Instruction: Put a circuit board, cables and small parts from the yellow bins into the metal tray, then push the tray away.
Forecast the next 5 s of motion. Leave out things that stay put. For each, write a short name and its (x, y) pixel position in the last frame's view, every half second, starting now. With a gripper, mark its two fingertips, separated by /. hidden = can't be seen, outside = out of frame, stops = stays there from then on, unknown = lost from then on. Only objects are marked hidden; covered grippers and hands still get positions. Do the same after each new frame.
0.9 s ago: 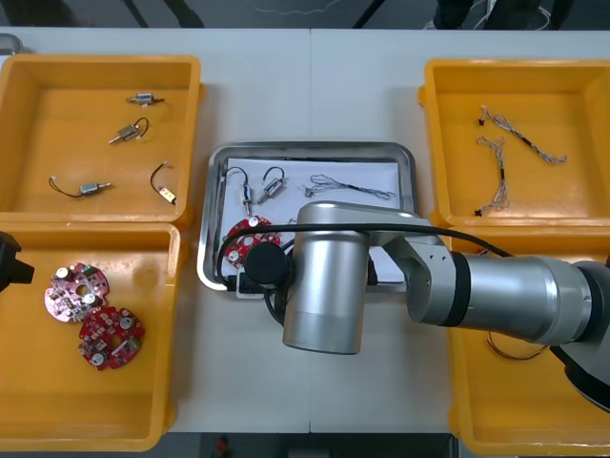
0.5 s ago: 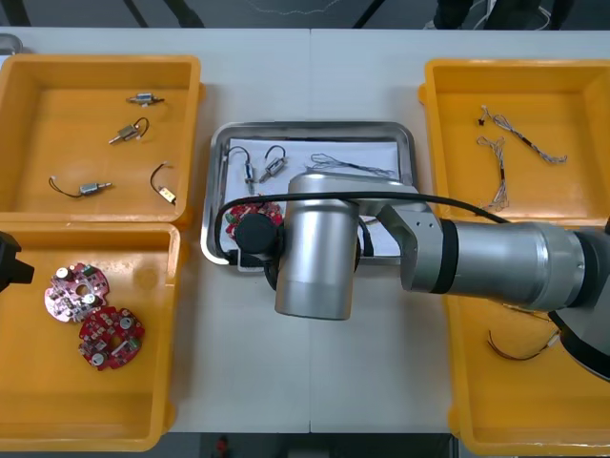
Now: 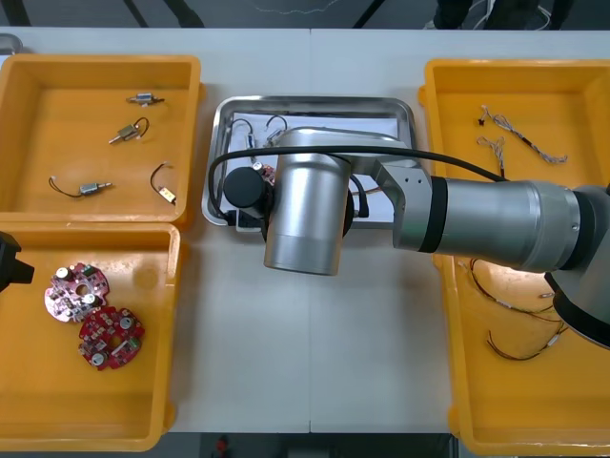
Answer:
metal tray with parts: (311, 161) (308, 144) (309, 128) (311, 112) (313, 96) (315, 93) stops
robot's right gripper: (312, 229)/(313, 222) (306, 212)/(307, 205) (302, 189)/(303, 182) (307, 170)/(307, 163) (313, 159)/(313, 152) (314, 152)/(315, 145) (317, 157)/(319, 129) (318, 158)/(324, 128) (347, 181)/(367, 153) (391, 191)/(421, 175) (479, 217)/(514, 210)

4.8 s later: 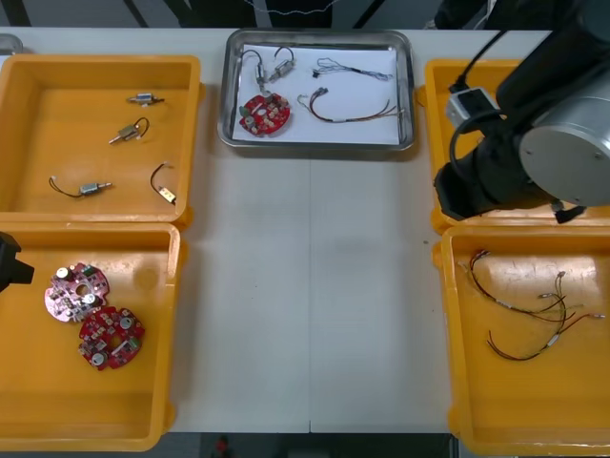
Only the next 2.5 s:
robot's right gripper: (440, 201)/(474, 191) (527, 241)/(563, 239) (578, 255)/outside stops

